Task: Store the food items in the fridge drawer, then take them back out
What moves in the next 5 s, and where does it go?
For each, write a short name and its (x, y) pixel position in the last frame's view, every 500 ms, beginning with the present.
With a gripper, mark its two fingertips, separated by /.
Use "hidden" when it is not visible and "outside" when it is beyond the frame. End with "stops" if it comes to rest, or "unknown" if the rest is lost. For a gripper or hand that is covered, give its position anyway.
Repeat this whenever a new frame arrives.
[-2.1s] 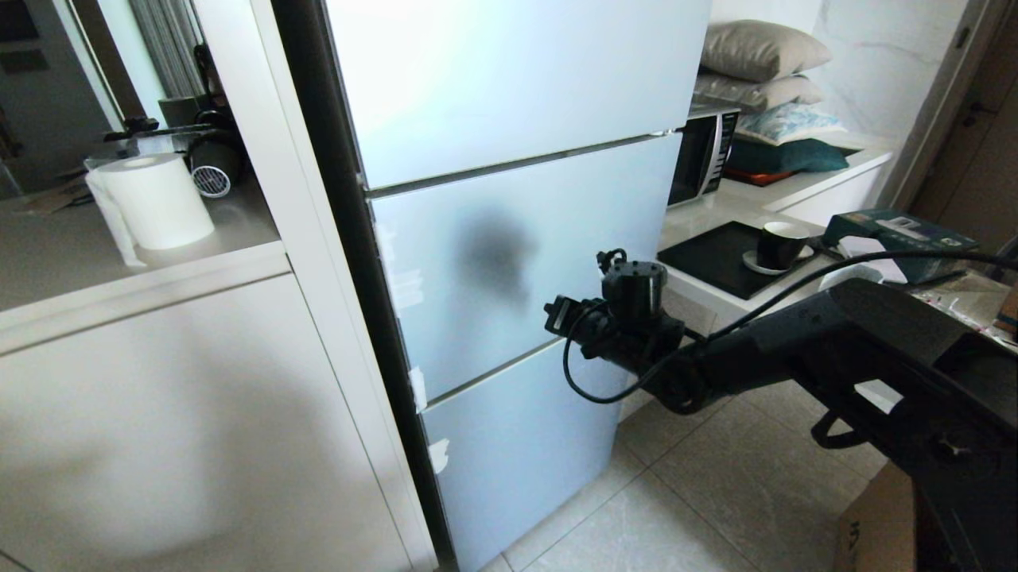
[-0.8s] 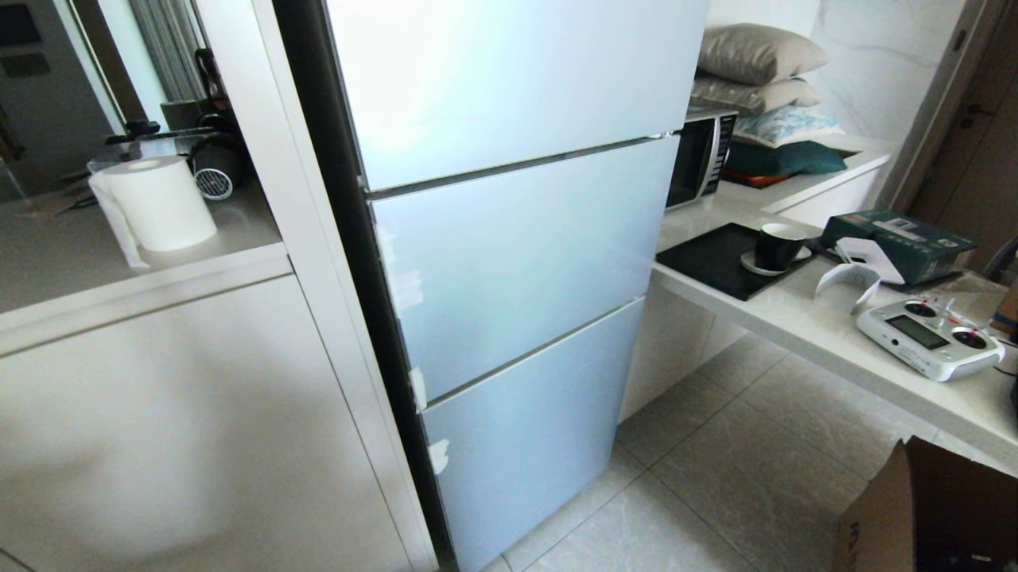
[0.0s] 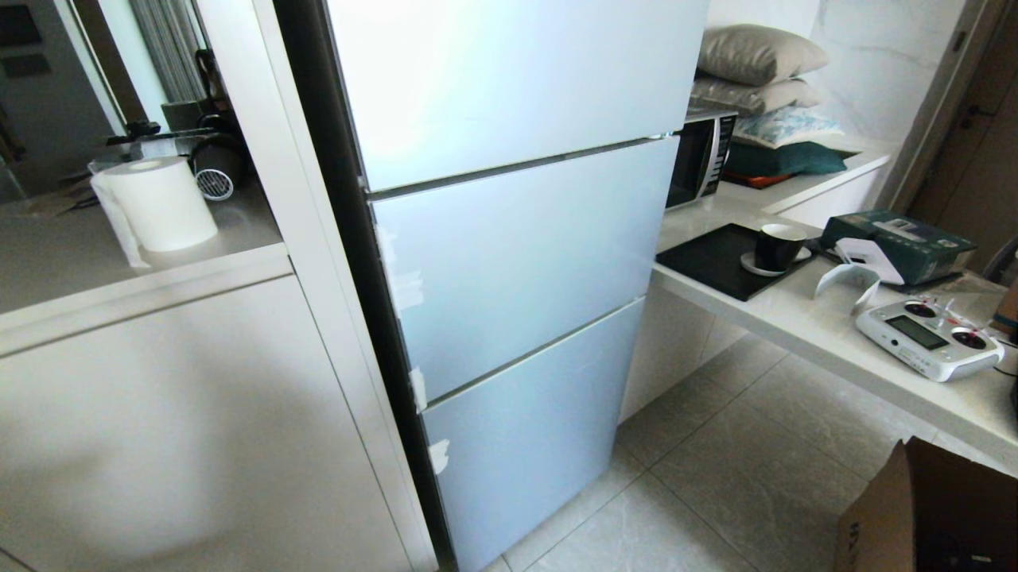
robot's left gripper: outside outside outside outside outside outside (93, 511)/(94, 509) (221, 399)/(221, 396) (316, 301)/(316, 299) (325, 255)/(325, 253) (351, 244)/(351, 242)

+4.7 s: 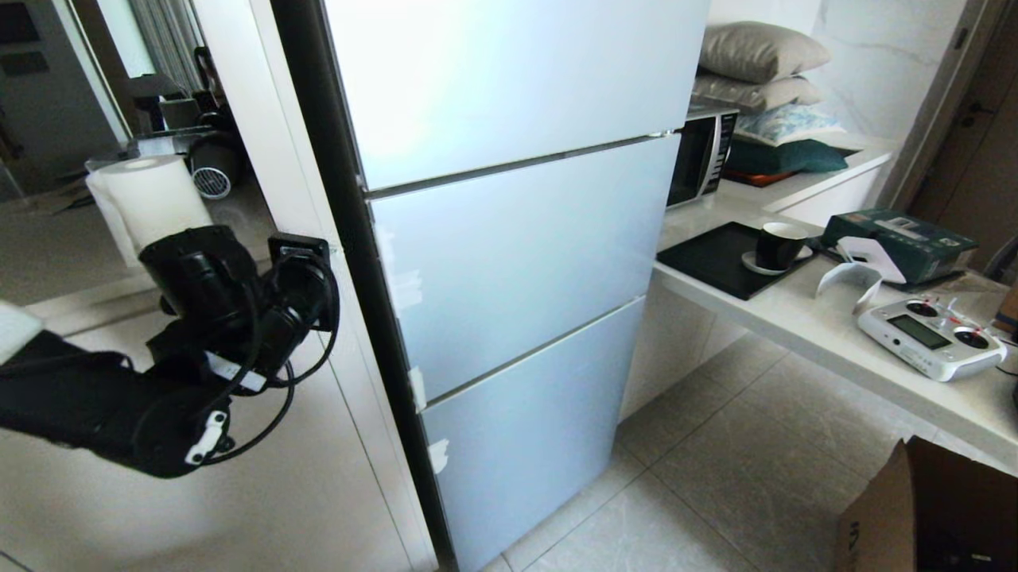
silver fridge door: (531, 257) (531, 257) (531, 257) (532, 259) (533, 261) (534, 264) (546, 273) (565, 284) (682, 303) (793, 320) (808, 304)
robot's left gripper: (338, 247)/(338, 244) (356, 241)/(356, 238) (362, 235)/(362, 233) (383, 238)/(383, 236) (398, 242)/(399, 240) (406, 251)/(407, 249) (417, 269)/(417, 267) (453, 308)/(454, 306) (517, 358)/(519, 356) (434, 287)/(437, 286) (88, 290)/(92, 289)

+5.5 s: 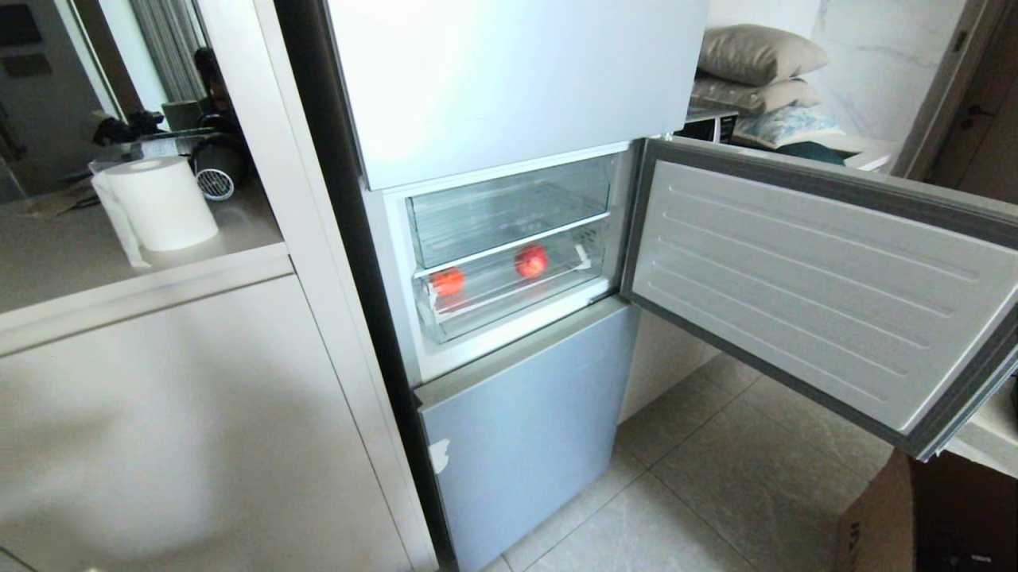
silver fridge door: (822, 289) (820, 293) (818, 297) (830, 302) (902, 315) (975, 329) (996, 371) stops
clear plastic drawer: (512, 280) (512, 280) (512, 280) (526, 280) (615, 284) (743, 299) (817, 314) (827, 316) stops
orange fruit: (447, 283) (447, 283) (447, 283) (460, 282) (542, 279) (653, 285) (711, 296) stops
red apple: (531, 261) (531, 261) (531, 261) (545, 261) (630, 269) (752, 286) (821, 301) (830, 304) stops
robot's left gripper: (76, 554)/(80, 555) outside outside stops
robot's right gripper: outside outside outside outside outside outside outside outside (858, 392)/(893, 395) (737, 346)/(786, 344) (710, 331)/(764, 329)

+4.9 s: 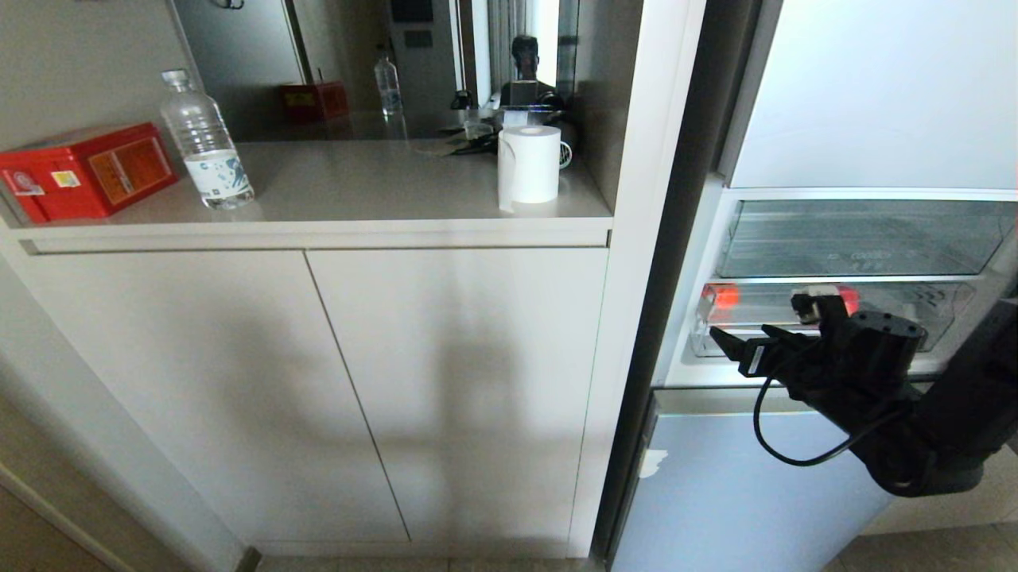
clear plastic drawer: (827, 316) (827, 316) (827, 316) (827, 316) (827, 316) (830, 319) (842, 332) (849, 340) stops
orange fruit: (719, 297) (719, 297) (719, 297) (719, 297) (719, 297) (722, 300) (734, 315) (741, 324) stops
red apple: (833, 304) (835, 304) (835, 304) (835, 304) (835, 304) (840, 308) (861, 325) (873, 335) stops
robot's right gripper: (714, 330)/(767, 328) (702, 326)/(758, 325) (698, 313)/(754, 313) (703, 308)/(747, 310) (705, 308)/(708, 308) (703, 315)/(706, 315) (724, 339)/(727, 339) (742, 361)/(774, 363) (797, 307)/(861, 315) (790, 295)/(860, 302) (764, 300)/(827, 306)

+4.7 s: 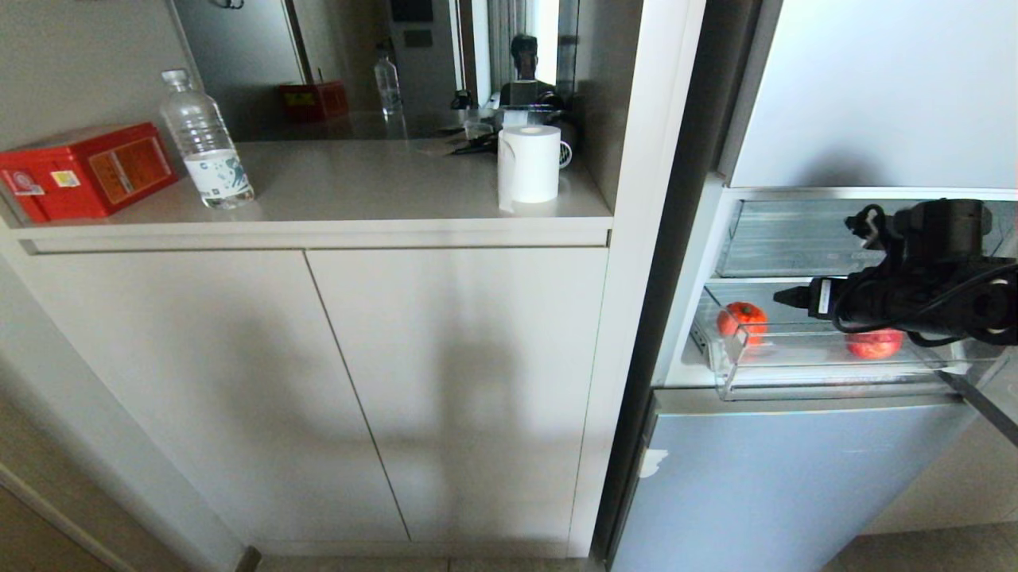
clear plastic drawer: (849, 340) (849, 340) (861, 351) (869, 363) (876, 375) (883, 386) stops
orange fruit: (741, 324) (743, 326) (753, 335) (763, 348) (773, 361) (783, 373) stops
red apple: (873, 335) (875, 337) (890, 351) (907, 365) (923, 379) (938, 392) stops
robot's right gripper: (780, 296)/(847, 302) (761, 310)/(825, 315) (777, 328)/(846, 336) (824, 354)/(904, 361) (835, 364)/(917, 372) (848, 375)/(933, 383) (795, 357)/(867, 362) (766, 359)/(832, 364) (757, 367)/(821, 373) (753, 372)/(816, 379) (762, 375)/(805, 379)

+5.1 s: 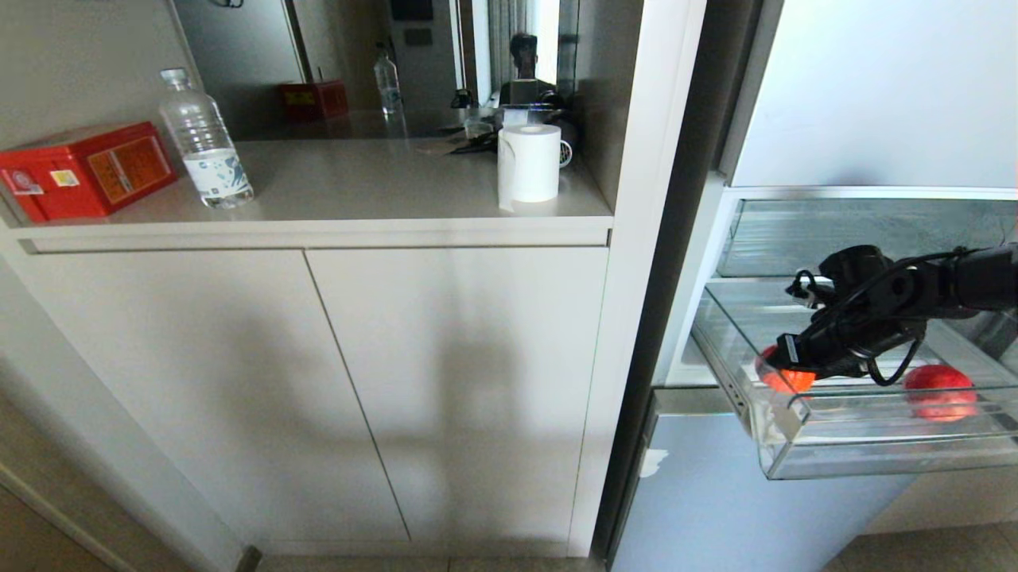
silver fridge door: (999, 377) (999, 377) (999, 377) (965, 343) (925, 312) (860, 299) (850, 297) stops
clear plastic drawer: (883, 386) (883, 386) (883, 386) (785, 357) (680, 329) (587, 320) (574, 321) stops
orange fruit: (786, 369) (869, 357) (953, 346) (988, 385) (1016, 419) hidden hidden hidden hidden hidden hidden
red apple: (938, 392) (938, 392) (938, 392) (837, 359) (730, 326) (639, 310) (628, 309) stops
robot's right gripper: (765, 371)/(808, 376) (811, 339)/(862, 346) (920, 348)/(992, 355) (1015, 414)/outside outside outside outside outside outside outside outside

